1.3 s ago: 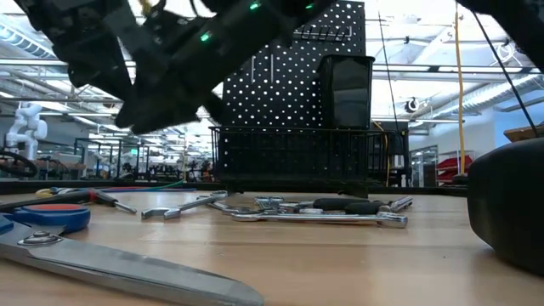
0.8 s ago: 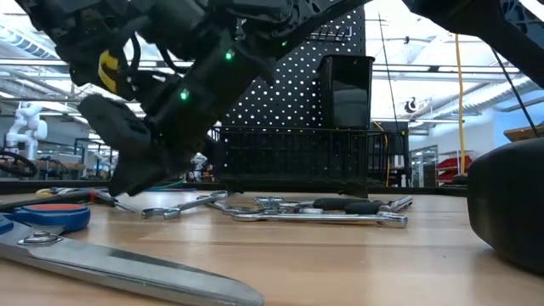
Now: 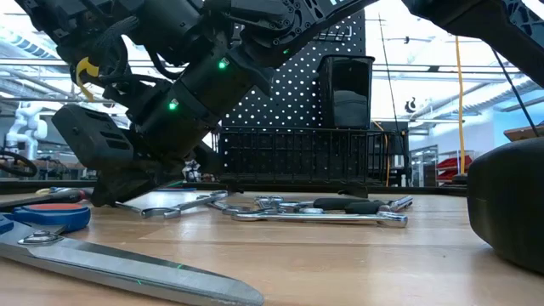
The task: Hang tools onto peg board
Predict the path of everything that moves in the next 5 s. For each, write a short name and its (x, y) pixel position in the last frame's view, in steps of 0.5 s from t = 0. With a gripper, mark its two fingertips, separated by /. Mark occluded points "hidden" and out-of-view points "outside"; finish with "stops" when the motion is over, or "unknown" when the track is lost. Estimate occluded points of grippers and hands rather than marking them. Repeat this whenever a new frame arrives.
black screwdriver with red cap: (111, 202) (129, 202) (148, 202) (166, 201) (119, 207) (115, 207) (115, 207) (115, 207) (115, 207) (126, 191) (175, 114)
silver open-end wrench: (186, 205) (194, 205) (201, 205) (209, 205) (198, 207) (195, 209) (195, 209) (195, 209) (199, 210) (217, 212) (217, 213)
robot's left gripper: (135, 98)/(137, 93) (135, 98)/(137, 93) (135, 98)/(137, 93) (135, 98)/(137, 93) (135, 98)/(136, 93) (135, 98)/(136, 93) (147, 86)/(145, 80) (152, 91)/(146, 85) (152, 90)/(147, 85) (153, 90)/(147, 84) (174, 57)/(170, 53)
robot's right gripper: (107, 216)/(123, 214) (187, 226)/(189, 225) (193, 219)/(200, 215) (140, 186)/(157, 183) (124, 241)/(143, 231) (137, 193)/(152, 185) (88, 171)/(103, 167) (86, 186)/(96, 179) (117, 227)/(121, 218) (126, 219)/(127, 218) (167, 147)/(168, 147)

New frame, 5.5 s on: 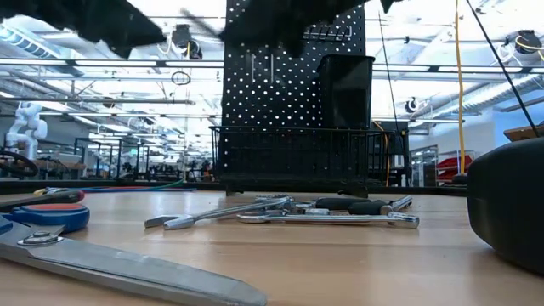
black screwdriver with red cap: (225, 37) (242, 12) (247, 2) (245, 2) (243, 2) (240, 30) (238, 55) (237, 58) (246, 50) (285, 12) (296, 5)
robot's left gripper: (167, 37)/(162, 31) outside outside outside outside (239, 0)/outside (242, 17)/(242, 13) (242, 22)/(242, 17) (235, 40)/(234, 24) (214, 32)/(211, 15) (214, 30)/(212, 13)
robot's right gripper: (220, 48)/(221, 49) outside outside outside outside (223, 24)/(227, 34) (226, 40)/(230, 49) (228, 45)/(229, 46) (234, 43)/(235, 44) (285, 0)/(286, 1) (294, 4)/(295, 5)

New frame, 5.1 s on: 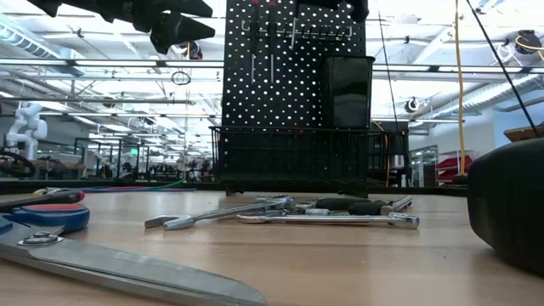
black screwdriver with red cap: (297, 5) (293, 12) (292, 17) (292, 21) (292, 24) (292, 27) (290, 34) (291, 39) stops
robot's right gripper: (294, 3)/(295, 4) outside/(291, 1) (289, 17)/(290, 18) (289, 20)/(293, 22) (289, 21)/(293, 23) (288, 20)/(292, 21) (288, 20)/(294, 22) (288, 19)/(294, 21) (289, 12)/(296, 13) outside (290, 10)/(290, 10)

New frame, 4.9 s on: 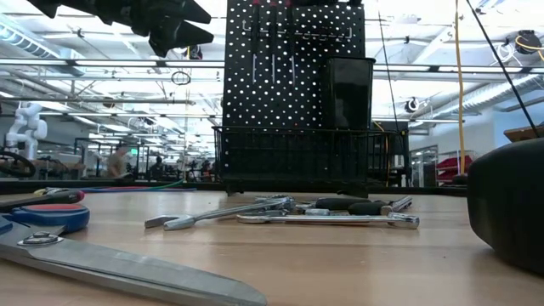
black screwdriver with red cap: (19, 205) (19, 205) (19, 205) (19, 205) (19, 205) (26, 204) (33, 202) (80, 170) hidden hidden hidden
robot's left gripper: (213, 36)/(210, 20) (212, 36)/(208, 19) (177, 34)/(173, 15) (91, 132)/(93, 114) (53, 182)/(63, 176) (59, 212)/(68, 215) (74, 210)/(77, 213) (130, 173)/(131, 173) outside outside outside
robot's right gripper: (291, 7)/(291, 7) (290, 10)/(290, 10) (302, 6)/(302, 6) (288, 47)/(288, 47) (283, 58)/(283, 58) (285, 59)/(285, 59) (295, 49)/(295, 49) (319, 14)/(319, 14) (312, 16)/(312, 16) outside outside

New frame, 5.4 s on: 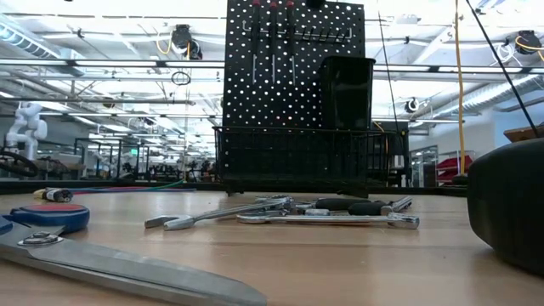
black screwdriver with red cap: hidden hidden hidden hidden hidden (310, 4) (310, 9) (309, 15) (308, 25) (307, 35) (307, 42)
robot's right gripper: outside outside outside outside outside outside (303, 10)/(304, 11) (305, 18)/(306, 19) (302, 30)/(304, 30) (299, 28)/(308, 31) (312, 11)/(324, 13)

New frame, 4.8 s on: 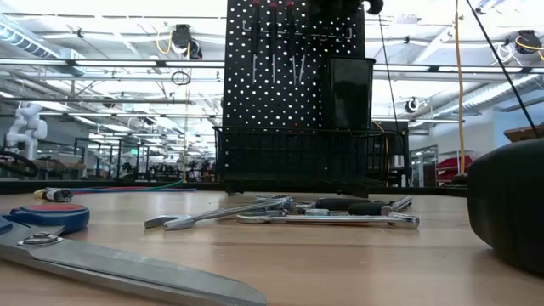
robot's left gripper: outside outside outside (194, 22)/(193, 13) (89, 121)/(93, 114) outside outside outside outside outside (166, 2)/outside
robot's right gripper: (308, 21)/(319, 22) outside/(327, 2) outside (310, 3)/(314, 18) (288, 63)/(288, 71) (289, 62)/(287, 72) stops

